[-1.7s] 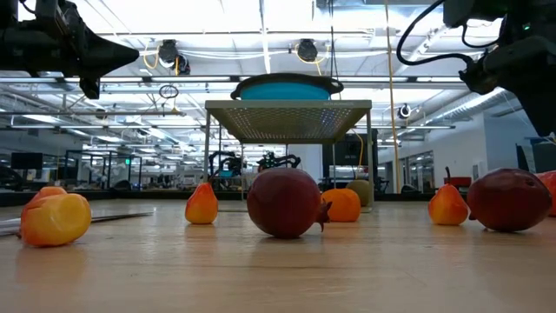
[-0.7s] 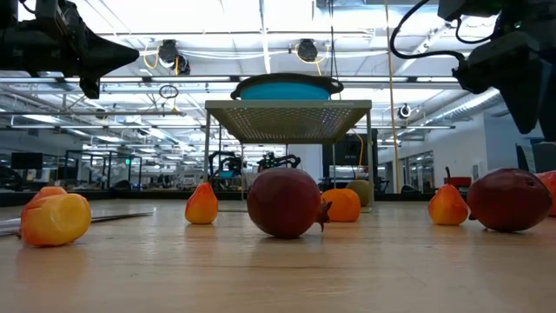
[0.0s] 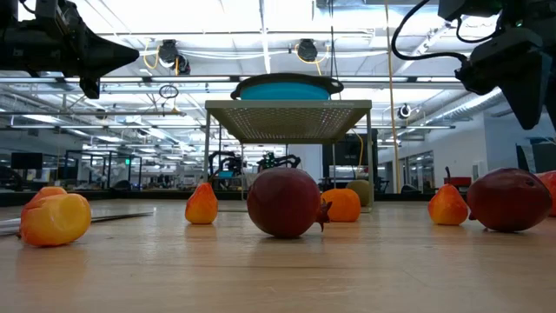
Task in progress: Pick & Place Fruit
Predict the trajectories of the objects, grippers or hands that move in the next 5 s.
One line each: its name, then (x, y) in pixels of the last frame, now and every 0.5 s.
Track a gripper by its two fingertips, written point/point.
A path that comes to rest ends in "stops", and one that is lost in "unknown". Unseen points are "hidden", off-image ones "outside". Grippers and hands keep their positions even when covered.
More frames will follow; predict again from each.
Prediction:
robot's right gripper: (532, 131)/outside (527, 134)/outside (536, 147)/outside (537, 170)/outside (521, 187)/outside (531, 199)/outside (531, 215)/outside (530, 216)/outside (530, 216)/outside (533, 214)/outside (544, 212)/outside

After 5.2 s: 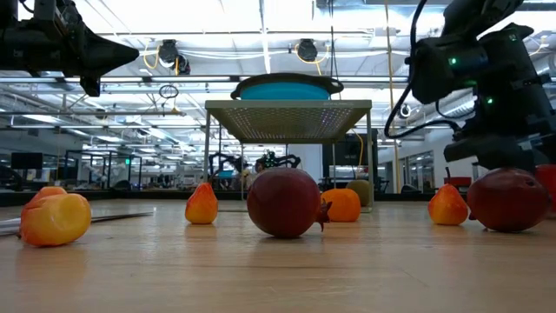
red-orange mango: (540, 189) (535, 158) (530, 142) (503, 124) (453, 96) (427, 57) (411, 23) (403, 7) stops
robot's right gripper: (540, 207)/outside (520, 170)/outside (513, 148)/(554, 152) (484, 139)/(514, 148) (427, 94)/(443, 113) (413, 58)/(425, 82) outside/(394, 28) outside/(391, 21) stops

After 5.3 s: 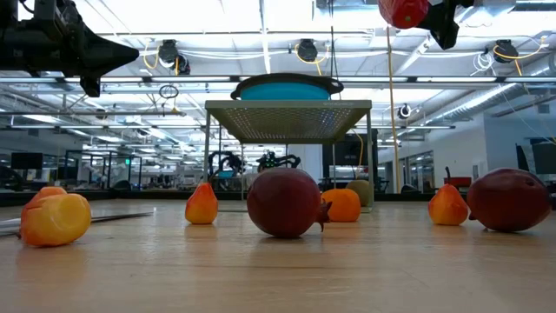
red-orange mango: (403, 7) (402, 3) (401, 0) (401, 0) (401, 0) (401, 0) hidden hidden hidden (398, 30) (399, 69)
robot's right gripper: outside/(391, 21) outside/(391, 21) outside outside outside outside outside outside outside (384, 23)/(381, 47) (401, 84)/(398, 93)

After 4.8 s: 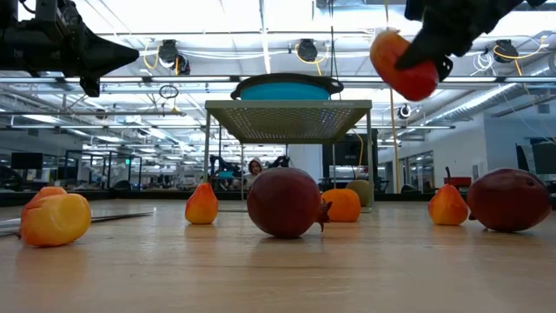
red-orange mango: (403, 66) (392, 73) (367, 48) (343, 23) (322, 19) (306, 46) (290, 74) (290, 77) (291, 78) (292, 79) hidden
robot's right gripper: (396, 70)/(395, 84) (387, 87)/(385, 84) (364, 41)/(373, 34) (344, 4)/(353, 12) (303, 9)/(310, 24) (283, 52)/(291, 64) (282, 78)/(289, 89) (283, 85)/(291, 95) stops

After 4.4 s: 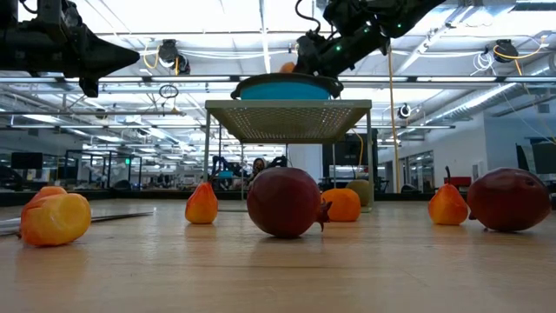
robot's right gripper: (284, 86)/(293, 96) (284, 87)/(293, 96) (283, 86)/(293, 95) (281, 81)/(291, 91) (298, 47)/(305, 54) (332, 29)/(334, 32) (356, 17)/(356, 17) (365, 38)/(365, 38) (381, 69)/(381, 69) (387, 86)/(387, 86) (393, 109)/(393, 109)

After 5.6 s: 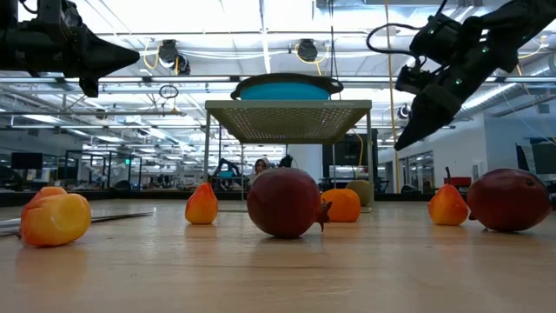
robot's right gripper: (395, 147)/(394, 148) (387, 153)/(385, 153) (389, 161)/(385, 159) (389, 160)/(385, 159) (390, 161)/(384, 158) (391, 162)/(383, 158) (379, 154)/(369, 144) (373, 173)/(361, 162) (364, 182)/(352, 171) (368, 200)/(353, 187) (359, 193)/(347, 179)

